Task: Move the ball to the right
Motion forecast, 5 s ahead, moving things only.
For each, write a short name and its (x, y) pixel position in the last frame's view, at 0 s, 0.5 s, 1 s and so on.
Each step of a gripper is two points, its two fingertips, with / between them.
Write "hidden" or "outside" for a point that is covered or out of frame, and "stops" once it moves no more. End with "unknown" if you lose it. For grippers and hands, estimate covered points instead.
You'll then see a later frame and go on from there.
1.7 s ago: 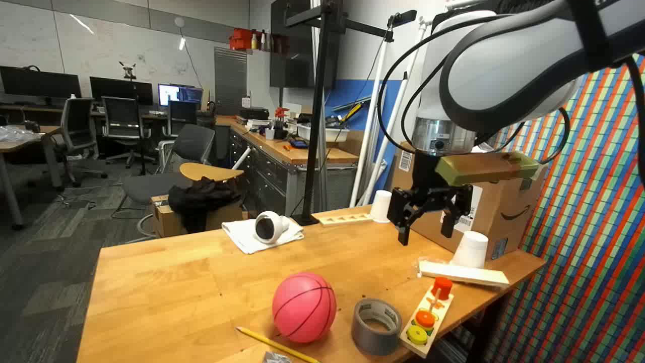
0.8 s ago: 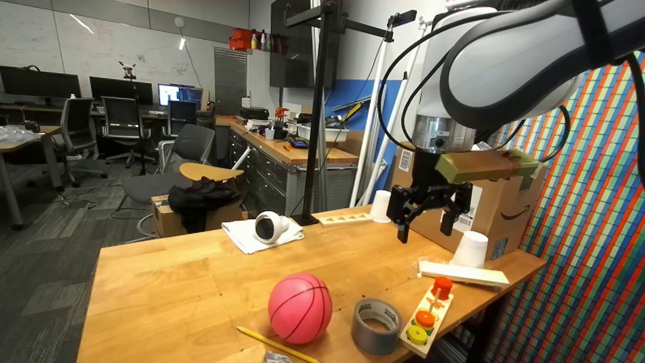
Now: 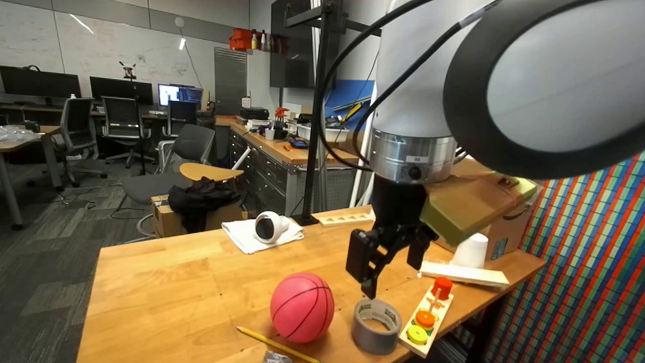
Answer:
pink basketball: (302, 308) (301, 308) (301, 308) (301, 308) hidden hidden (301, 308) (320, 283) (341, 260) (372, 249) (409, 241)
gripper: (412, 263)/(371, 290) (372, 299)/(339, 352) (338, 299)/(327, 357) (310, 321)/outside (259, 362)/outside (226, 343)/outside (252, 313)/(293, 338) (314, 233)/(344, 253) (362, 195)/(385, 224) (360, 220)/(379, 259) (374, 236)/(388, 277)

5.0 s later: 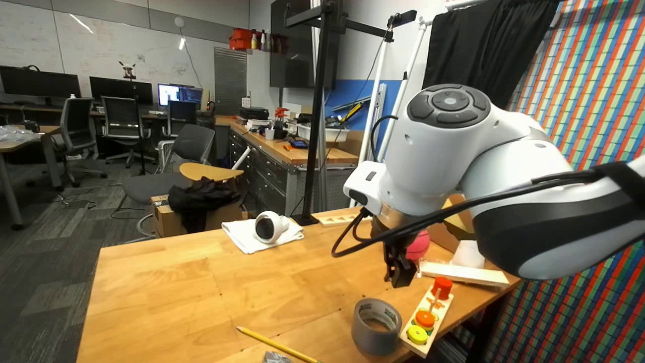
pink basketball: (409, 241) (428, 243) (428, 243) (427, 242) (423, 242) (413, 242) (407, 242) (411, 240) (416, 238) (414, 236) hidden
gripper: (374, 236)/(388, 277) (380, 247)/(392, 288) (393, 257)/(398, 295) (401, 249)/(400, 280) (410, 241)/(407, 269) (411, 235)/(407, 262) (408, 237)/(403, 263) (416, 228)/(410, 255) (427, 227)/(421, 255) (424, 224)/(417, 252) (407, 224)/(402, 253)

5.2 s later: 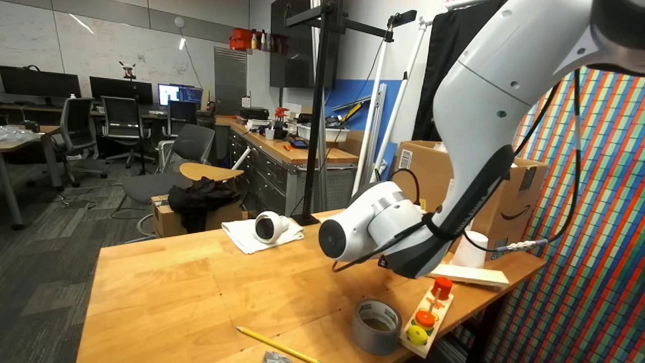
pink basketball: hidden hidden (378, 238) (369, 242) (377, 242) (388, 243) (392, 246) (395, 245) hidden hidden hidden
gripper: (403, 224)/(398, 254) (389, 226)/(383, 259) (356, 231)/(354, 267) (337, 245)/(344, 281) (327, 256)/(340, 288) (349, 227)/(360, 252) (369, 243)/(381, 267) (379, 243)/(390, 267) (386, 228)/(399, 256) (410, 197)/(423, 224) (413, 189)/(423, 219)

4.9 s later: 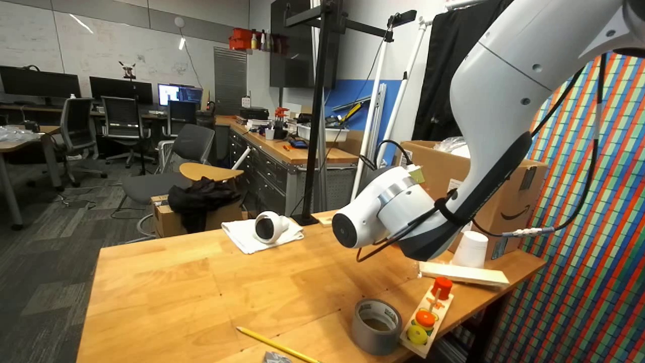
gripper: (415, 187)/(426, 216) (390, 202)/(398, 235) (361, 209)/(368, 242) (357, 222)/(365, 253) (356, 218)/(362, 248) (351, 216)/(355, 244) (344, 205)/(345, 231) (340, 206)/(337, 231) (344, 208)/(338, 231) (344, 211)/(336, 234) (340, 215)/(334, 239)

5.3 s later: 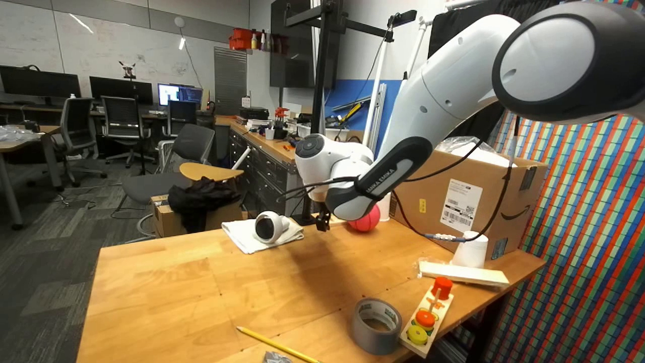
pink basketball: (363, 216) (370, 215) (377, 214) (381, 213) (379, 214) (366, 216) (356, 217) (359, 216) (370, 215) stops
gripper: (334, 205)/(327, 228) (344, 186)/(336, 208) (355, 199)/(346, 219) (394, 157)/(379, 176) (407, 144)/(389, 163) (370, 168)/(355, 187) (344, 192)/(333, 211) (319, 210)/(316, 231) (323, 204)/(324, 225) (336, 202)/(337, 221) (353, 206)/(353, 223)

